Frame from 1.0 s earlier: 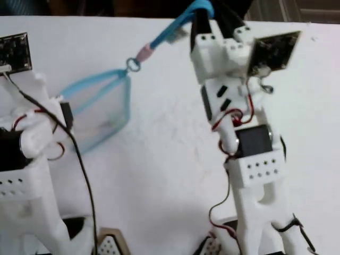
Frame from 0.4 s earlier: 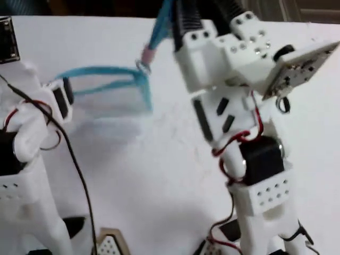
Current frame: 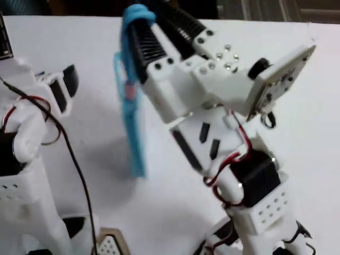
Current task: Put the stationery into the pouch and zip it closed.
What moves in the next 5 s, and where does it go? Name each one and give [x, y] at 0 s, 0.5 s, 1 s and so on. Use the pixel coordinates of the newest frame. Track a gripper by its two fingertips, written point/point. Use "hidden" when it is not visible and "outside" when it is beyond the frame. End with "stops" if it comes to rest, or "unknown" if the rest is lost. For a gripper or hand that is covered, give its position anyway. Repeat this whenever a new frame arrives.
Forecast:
clear pouch with blue trim: [132, 118] [126, 139] [98, 129] [111, 129] [121, 130] [121, 130] [121, 130] [121, 133] [120, 136] [120, 139] [112, 132]
left gripper: [42, 73]/[73, 65] [25, 94]/[62, 82] [40, 149]/[79, 151] [49, 151]/[89, 154] [60, 152]/[99, 156] [79, 144]/[114, 153] [93, 133]/[117, 139] [101, 136]/[112, 140] [99, 140]/[109, 145] [96, 144]/[106, 149] [89, 140]/[97, 144]
right gripper: [134, 5]/[143, 0] [108, 22]/[114, 17] [101, 20]/[108, 15] [114, 10]/[121, 7] [124, 3]/[131, 0] [124, 4]/[131, 0] [122, 6]/[129, 2] [128, 6]/[135, 2] outside outside outside

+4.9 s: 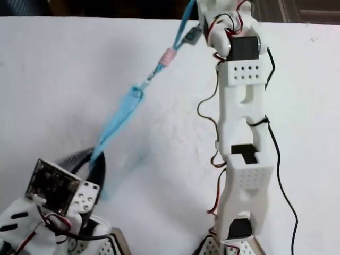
clear pouch with blue trim: [120, 141] [83, 97] [83, 89] [90, 88] [113, 92] [142, 107] [142, 125] [142, 143] [142, 150] stops
left gripper: [94, 147]/[103, 152] [68, 111]/[77, 113] [76, 82]/[83, 85] [85, 67]/[92, 70] [110, 79]/[117, 82] [128, 98]/[135, 101] [98, 103]/[107, 105] [69, 108]/[80, 109] [63, 120]/[74, 121] [72, 138]/[82, 139] [81, 156]/[90, 157]
right gripper: outside [172, 40]/[180, 37] [149, 49]/[159, 41] [148, 80]/[173, 60] [191, 103]/[237, 79] [216, 108]/[266, 94] [217, 120]/[262, 108] [219, 131]/[259, 123] [219, 144]/[253, 137] [217, 158]/[245, 152] [216, 171]/[238, 167]

